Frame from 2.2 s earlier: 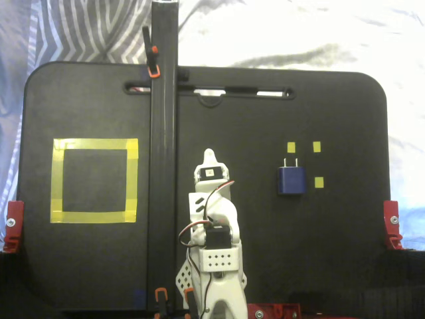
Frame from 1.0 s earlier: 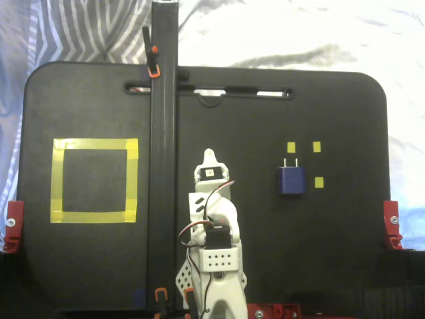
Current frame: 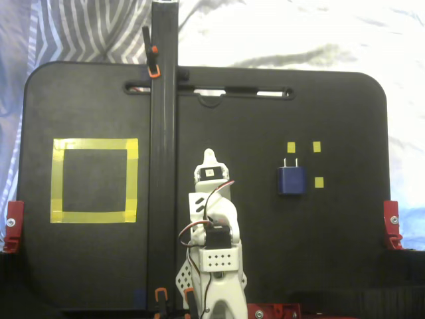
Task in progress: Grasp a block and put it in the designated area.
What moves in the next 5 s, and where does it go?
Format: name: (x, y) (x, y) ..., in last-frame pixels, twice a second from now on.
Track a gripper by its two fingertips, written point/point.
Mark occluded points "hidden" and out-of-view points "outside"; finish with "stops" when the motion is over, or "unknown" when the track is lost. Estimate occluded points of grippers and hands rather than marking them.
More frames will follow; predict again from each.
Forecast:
white robot gripper: (209, 150)/(209, 153) (209, 150)/(209, 153) (213, 146)/(214, 149) (221, 141)/(223, 143) (233, 140)/(237, 141) (258, 157)/(262, 158) (281, 172)/(286, 173) (292, 178)/(302, 179) (270, 178)/(305, 180) (269, 179)/(306, 182) (267, 179)/(305, 181)

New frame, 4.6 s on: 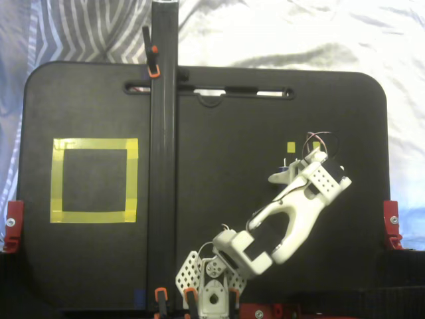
blue plug charger: (291, 179) (291, 179) (291, 177) (292, 175) (276, 163) hidden hidden hidden hidden (98, 177) (96, 177)
white robot gripper: (269, 179)/(306, 182) (266, 179)/(304, 181) (271, 177)/(304, 179) (276, 175)/(305, 177) (261, 162)/(290, 165) (221, 149)/(249, 150) (175, 146)/(203, 145) (124, 163)/(152, 160) (93, 179)/(120, 176) (84, 180)/(112, 177) (82, 180)/(110, 177)

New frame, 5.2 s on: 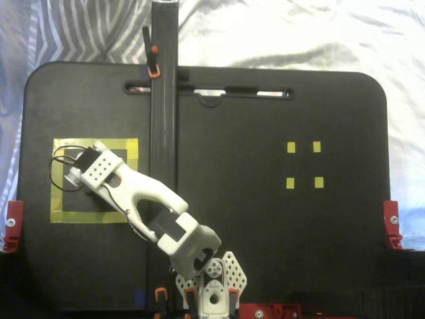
white robot gripper: (81, 180)/(110, 177) (75, 181)/(110, 177) (72, 179)/(108, 175) (75, 165)/(108, 161) (97, 139)/(116, 136) (118, 114)/(124, 111) (195, 86)/(200, 87) (235, 95)/(238, 97) (226, 120)/(228, 123) (221, 131)/(222, 133) (216, 140)/(216, 142)

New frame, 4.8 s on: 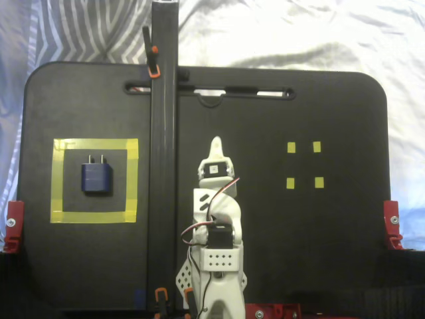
white robot gripper: (217, 137)/(218, 140) (214, 144)/(214, 147) (211, 149)/(212, 152) stops

